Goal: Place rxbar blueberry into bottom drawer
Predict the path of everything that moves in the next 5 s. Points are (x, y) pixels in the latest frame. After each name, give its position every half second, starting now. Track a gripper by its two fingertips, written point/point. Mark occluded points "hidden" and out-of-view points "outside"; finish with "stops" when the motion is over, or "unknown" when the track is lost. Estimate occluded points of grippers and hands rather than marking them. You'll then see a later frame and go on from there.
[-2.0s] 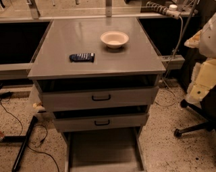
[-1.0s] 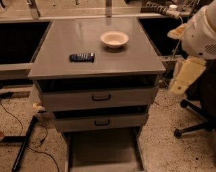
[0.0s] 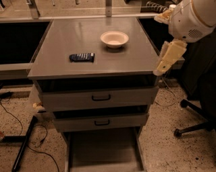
robot gripper with yellow fingers: (156, 73)/(155, 18) (144, 72)/(141, 22) (134, 72)/(132, 26) (125, 69)/(122, 26) (117, 66)/(113, 25) (116, 66)/(111, 26) (110, 66)/(105, 27) (105, 65)/(98, 29) (101, 63)/(94, 30) (94, 63)/(91, 35) (89, 62)/(88, 38)

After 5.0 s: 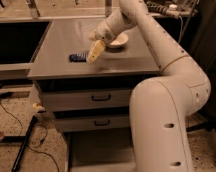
dark blue rxbar snack bar: (82, 57) (82, 57) (82, 57) (82, 57) (82, 57) (82, 57) (81, 56) (81, 56) (84, 56) (89, 55) (91, 54)
robot gripper with yellow fingers: (89, 62)/(88, 38) (87, 62)/(88, 37) (88, 63)/(90, 37) (89, 65)/(92, 38) (89, 66)/(91, 41) (88, 61)/(89, 47) (88, 58)/(88, 50) (88, 58)/(88, 51) (91, 56)/(91, 51) (95, 53)/(94, 50) (97, 52)/(96, 49)

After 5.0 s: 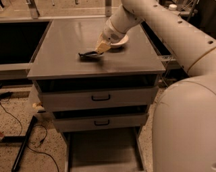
dark blue rxbar snack bar: (91, 54) (91, 55) (91, 58) (91, 58) (91, 58) (91, 58) (91, 58) (92, 58) (92, 58) (93, 59) (95, 60)
robot gripper with yellow fingers: (97, 52)/(96, 49) (97, 55)/(96, 46) (97, 63)/(98, 36) (96, 65)/(98, 34) (94, 67)/(96, 37) (94, 68)/(95, 40) (93, 68)/(93, 44) (92, 65)/(93, 47) (92, 63)/(92, 51) (92, 62)/(93, 53) (95, 63)/(95, 55)

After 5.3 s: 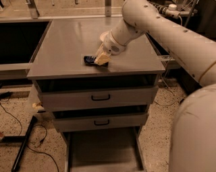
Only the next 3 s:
dark blue rxbar snack bar: (96, 61) (98, 69) (100, 77) (110, 118) (113, 147) (108, 140) (108, 140)
robot gripper with yellow fingers: (97, 63)/(96, 56) (98, 68)/(98, 62) (100, 72)/(100, 67) (102, 80)/(102, 76) (106, 91)/(105, 87) (108, 98)/(109, 93) (108, 98)/(109, 93)

